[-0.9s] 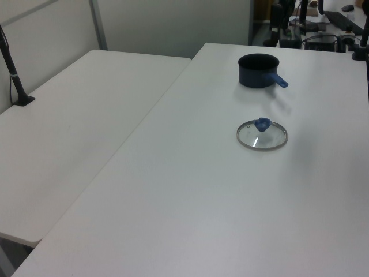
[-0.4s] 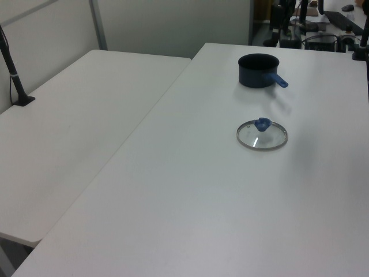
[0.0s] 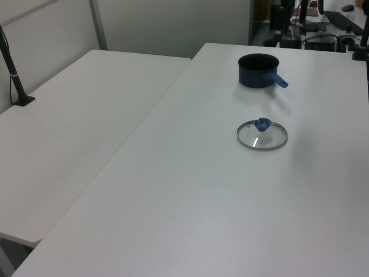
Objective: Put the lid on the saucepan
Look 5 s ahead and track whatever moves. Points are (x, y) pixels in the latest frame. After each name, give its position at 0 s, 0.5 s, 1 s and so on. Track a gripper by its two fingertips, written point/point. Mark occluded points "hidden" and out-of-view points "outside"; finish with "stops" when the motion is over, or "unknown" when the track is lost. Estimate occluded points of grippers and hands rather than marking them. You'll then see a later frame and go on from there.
glass lid with blue knob: (262, 134) (262, 134) (262, 134) (261, 129) (255, 104) (250, 51) (261, 49) (263, 54) (261, 56) (264, 59) (264, 59)
gripper: (284, 32)/(278, 42) (287, 68)/(285, 81) (270, 110)/(253, 121) (271, 126)/(252, 135) (260, 107)/(250, 112) (254, 49)/(245, 49) (268, 47)/(259, 48) (268, 54)/(259, 54) (266, 56)/(256, 57) (270, 55)/(252, 56) (271, 37)/(251, 38)

